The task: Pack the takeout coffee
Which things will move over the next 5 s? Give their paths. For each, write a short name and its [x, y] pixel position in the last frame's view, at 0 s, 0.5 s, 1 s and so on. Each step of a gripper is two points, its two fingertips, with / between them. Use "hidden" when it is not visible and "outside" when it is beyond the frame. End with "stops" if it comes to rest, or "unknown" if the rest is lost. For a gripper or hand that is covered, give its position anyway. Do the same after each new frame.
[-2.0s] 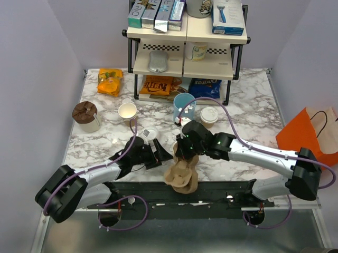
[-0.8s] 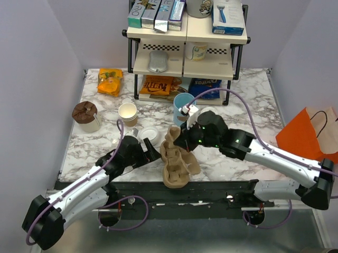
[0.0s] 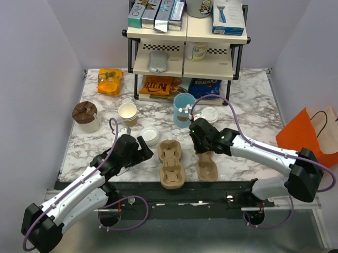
brown pulp cup carrier: [171, 164] [171, 164] [171, 164] [171, 163] [171, 159] [202, 123] [238, 110] [249, 101] [248, 108] stops
robot's left gripper: [137, 159]/[152, 153] [134, 156]/[149, 150] [133, 157]/[147, 151] [132, 157]/[146, 150] [129, 158]/[144, 151] [128, 156]/[141, 148] [130, 156]/[144, 149] [131, 156]/[145, 149] [132, 155]/[146, 150] [155, 150]/[171, 148] [184, 145]/[199, 146]
robot's right gripper: [195, 148]/[199, 146] [178, 155]/[183, 136] [171, 171]/[167, 153] [171, 173]/[168, 158] [169, 165]/[169, 155] [192, 124]/[200, 118] [245, 107]/[254, 110] [246, 100]/[254, 103] [241, 102]/[257, 106] [246, 92]/[264, 97] [276, 81]/[299, 91]

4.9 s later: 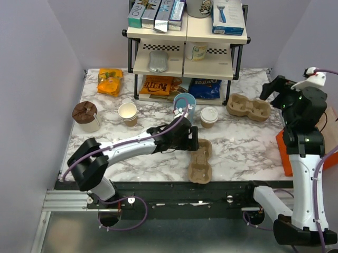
brown pulp cup carrier: [200, 161] [200, 161] [201, 161] [201, 161] [195, 162] [175, 160] [163, 160] stops
orange paper bag: [311, 140] [311, 140] [311, 140] [308, 139] [300, 141] [264, 139] [241, 138] [239, 133] stops
robot's left gripper: [182, 146]/[198, 147] [186, 147]/[200, 148] [192, 148]/[202, 149] [193, 149]/[197, 150] [190, 149]/[192, 149] [166, 145]/[169, 145] [153, 146]/[158, 146] [142, 148]/[159, 145] [127, 148]/[143, 140] [120, 153]/[134, 143] [120, 153]/[134, 143]
robot's right gripper: [265, 84]/[286, 91] [304, 89]/[328, 98] [296, 104]/[315, 109] [292, 114]/[297, 116] [290, 112]/[290, 112] [242, 111]/[242, 111] [218, 126]/[218, 126] [211, 125]/[225, 109] [171, 131]/[179, 110] [156, 166]/[161, 149] [159, 166]/[163, 154]

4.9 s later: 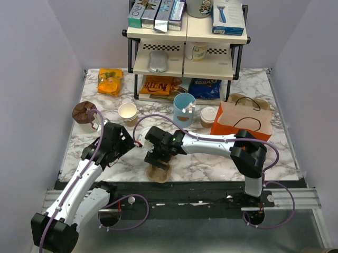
brown pulp cup carrier: [162, 160] [161, 162] [164, 162] [173, 144] [211, 124] [236, 121] [238, 124] [234, 126] [235, 126] [234, 123] [226, 119]
orange paper bag: [239, 132] [239, 132] [239, 132] [239, 132] [239, 132] [239, 132] [239, 132] [239, 132] [238, 132] [223, 134] [198, 139]
robot's left gripper: [120, 153]/[134, 143] [119, 154]/[134, 144] [119, 154]/[133, 144] [123, 149]/[137, 139] [176, 98]/[192, 101] [232, 95]/[239, 111] [236, 100]/[241, 117] [237, 103]/[241, 116] [239, 109]/[239, 109] [213, 113]/[213, 113] [180, 128]/[180, 128]
robot's right gripper: [158, 167]/[163, 152] [159, 167]/[163, 156] [163, 166]/[166, 159] [169, 152]/[173, 145] [210, 119]/[217, 112] [244, 124]/[248, 116] [238, 128]/[242, 119] [235, 129]/[239, 120] [236, 129]/[239, 121] [237, 126]/[240, 119] [224, 121]/[229, 114]

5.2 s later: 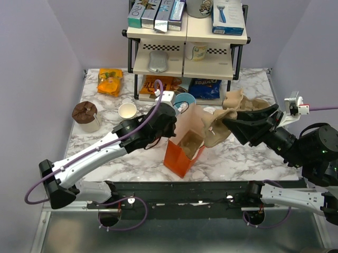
brown pulp cup carrier: [223, 118] [208, 113] [194, 107] [191, 107] [196, 109] [181, 116] [182, 122] [185, 123] [187, 125] [189, 130] [190, 135]
robot's left gripper: [175, 126]/[175, 126] [173, 128]/[173, 128] [167, 131]/[173, 133] [163, 122]/[179, 127] [169, 110]/[169, 110] [171, 113]/[171, 113] stops
robot's right gripper: [224, 119]/[228, 112] [202, 119]/[207, 111] [189, 112]/[195, 103] [192, 110]/[196, 102] [198, 109]/[202, 101] [179, 117]/[182, 110] [184, 123]/[188, 118] [187, 123]/[191, 118] [189, 127]/[194, 121] [189, 127]/[194, 122] [191, 133]/[195, 127]

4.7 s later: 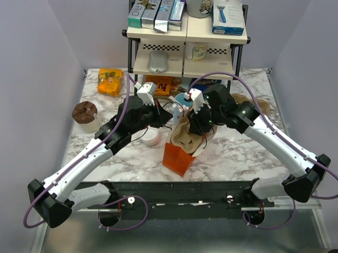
brown pulp cup carrier: [190, 133] [190, 137] [189, 139] [187, 142] [186, 146] [187, 149] [189, 151] [189, 153] [187, 154] [187, 154] [188, 157]
orange paper bag: [187, 144] [187, 144] [187, 145] [185, 147] [183, 150] [184, 152] [185, 154] stops
robot's left gripper: [172, 115]/[172, 115] [173, 115]/[173, 115] [173, 118]/[173, 118] [171, 118]/[171, 118] [168, 119]/[168, 119] [165, 121]/[165, 121] [164, 120]/[164, 120] [163, 119]/[163, 119] [164, 119]/[164, 119] [165, 120]/[165, 120] [166, 121]/[166, 121]
robot's right gripper: [190, 131]/[195, 125] [188, 135]/[193, 130] [184, 140]/[189, 136] [184, 143]/[188, 138] [179, 149]/[183, 143] [183, 152]/[186, 145] [182, 154]/[186, 148] [185, 155]/[190, 151] [184, 154]/[190, 152] [181, 155]/[188, 153] [180, 158]/[193, 153]

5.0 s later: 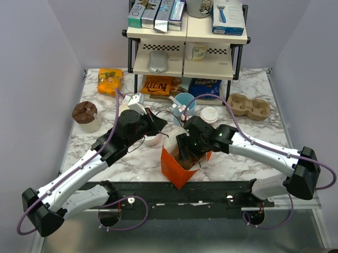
orange paper bag: [185, 154] [186, 154] [187, 153] [189, 153] [190, 154] [191, 155] [193, 152] [195, 151] [196, 149] [192, 149] [192, 153]
robot's left gripper: [166, 121]/[166, 121] [167, 121]/[167, 121] [167, 121]/[167, 121] [170, 124]/[170, 124] [171, 127]/[174, 126] [166, 128]/[181, 130] [164, 129]/[180, 132] [159, 129]/[175, 131] [152, 128]/[168, 130] [149, 130]/[165, 131] [145, 129]/[161, 131]
robot's right gripper: [180, 158]/[193, 153] [182, 151]/[199, 145] [189, 129]/[206, 120] [210, 128]/[229, 124] [206, 143]/[220, 141] [210, 140]/[211, 140] [205, 124]/[205, 124] [203, 126]/[203, 126] [201, 124]/[201, 124] [194, 121]/[194, 121] [195, 126]/[195, 126]

